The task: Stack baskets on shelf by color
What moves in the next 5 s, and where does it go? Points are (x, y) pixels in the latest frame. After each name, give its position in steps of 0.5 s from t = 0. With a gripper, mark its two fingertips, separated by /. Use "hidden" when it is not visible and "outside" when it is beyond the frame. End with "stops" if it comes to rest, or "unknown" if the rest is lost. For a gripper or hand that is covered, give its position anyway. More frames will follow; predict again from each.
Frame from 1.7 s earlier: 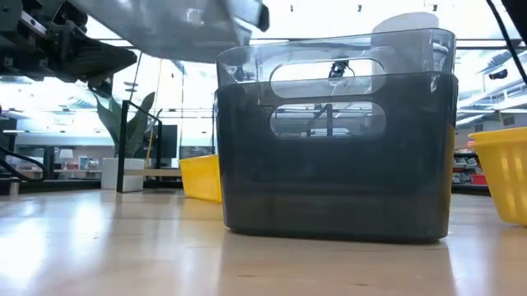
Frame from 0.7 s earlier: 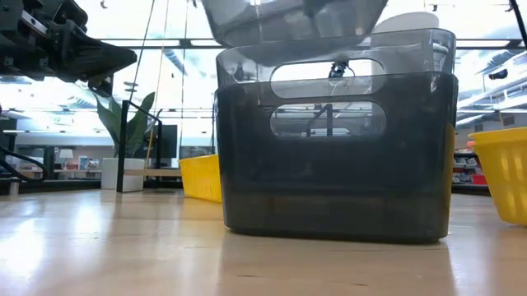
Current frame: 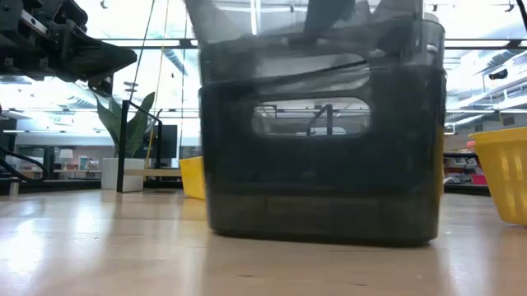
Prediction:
translucent gray bin: (306, 29) (315, 43) (321, 59) (319, 78) (319, 82) (319, 82) (332, 95) (352, 115) stops
translucent gray bin: (323, 113) (321, 99) (320, 93) (320, 110) (319, 113) (319, 113) (332, 123) (352, 139) stops
translucent gray bin: (323, 157) (320, 137) (319, 129) (319, 152) (319, 157) (319, 157) (332, 160) (352, 166) stops
robot's right gripper: (306, 44)/(306, 44) (327, 97)/(327, 97) (323, 123)/(326, 125) (286, 59)/(292, 72) outside/(281, 21) outside/(295, 23) (331, 128)/(333, 123) (325, 138)/(327, 131) (318, 73)/(317, 81) (335, 53)/(330, 69) (338, 126)/(331, 130)

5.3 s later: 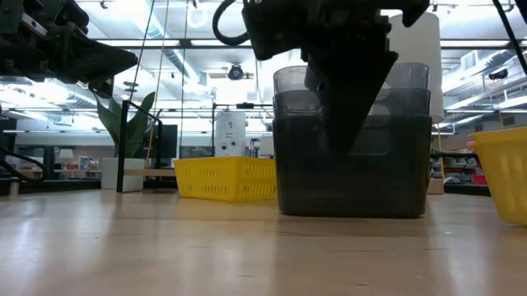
translucent gray bin: (351, 117) (371, 104) (349, 56) (311, 69) (292, 95) (290, 116) (289, 127) stops
translucent gray bin: (352, 141) (372, 125) (344, 78) (307, 85) (289, 106) (289, 127) (288, 137) stops
translucent gray bin: (352, 166) (374, 148) (339, 101) (303, 101) (286, 119) (287, 138) (287, 147) stops
robot's right gripper: (341, 153)/(336, 153) (365, 144)/(363, 144) (342, 77)/(341, 78) (294, 73)/(294, 74) (278, 105)/(278, 104) (284, 130)/(284, 130) (281, 132)/(281, 131) (282, 132)/(284, 130) (276, 104)/(277, 104) (260, 99)/(255, 100) (254, 162)/(242, 155)

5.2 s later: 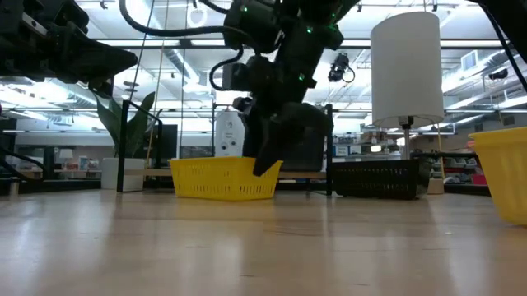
yellow plastic basket: (226, 178) (235, 161) (259, 133) (337, 67) (449, 37) (492, 28) (505, 50) (502, 93) (504, 129) (504, 151) (504, 163)
robot's right gripper: (255, 174)/(244, 166) (255, 182)/(254, 182) (241, 122)/(241, 122) outside outside outside outside (525, 88)/outside outside outside (522, 178)/outside

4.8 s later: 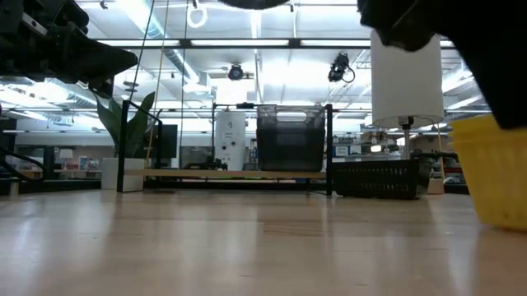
yellow plastic basket: (504, 163) (504, 163) (430, 119) (300, 119) (254, 116) (229, 114) (217, 118) (225, 132) (227, 140) (223, 143) (220, 147)
yellow plastic basket: (503, 177) (503, 177) (427, 141) (296, 133) (250, 127) (226, 121) (214, 123) (223, 137) (225, 144) (222, 148) (220, 151)
robot's right gripper: (518, 128)/outside (522, 194)/outside (375, 141)/(377, 142) (273, 128)/(273, 129) (197, 98)/(197, 98) (200, 111)/(201, 111) (204, 117)/(204, 116) (212, 134)/(212, 133) (212, 138)/(216, 136) (215, 139)/(220, 137) (206, 99)/(212, 98)

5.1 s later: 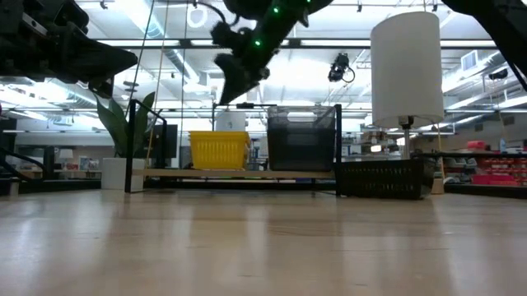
yellow plastic basket: (219, 148) (219, 148) (219, 148) (220, 148) (221, 147) (227, 144) (236, 147) stops
yellow plastic basket: (219, 152) (219, 152) (219, 152) (220, 152) (221, 151) (227, 150) (236, 151) stops
robot's right gripper: (218, 102)/(223, 100) (240, 121)/(241, 117) (231, 121)/(231, 117) (237, 138)/(236, 133) (238, 137)/(238, 136) (241, 132)/(241, 132) (248, 132)/(249, 131) (248, 131)/(249, 130) (247, 129)/(251, 125) (251, 126)/(254, 121) (278, 114)/(280, 111)

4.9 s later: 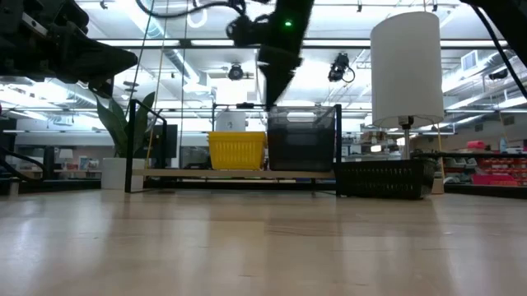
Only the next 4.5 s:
black plastic basket: hidden hidden hidden hidden hidden hidden hidden hidden (133, 109) (328, 111)
robot's left gripper: (137, 61)/(135, 59) (137, 62)/(135, 59) (137, 61)/(135, 59) (136, 55)/(135, 52) (85, 44)/(85, 43) outside outside outside (166, 123)/(166, 123) (287, 142)/(288, 141)
robot's right gripper: (263, 108)/(265, 105) (302, 101)/(302, 100) outside outside outside outside outside outside outside outside

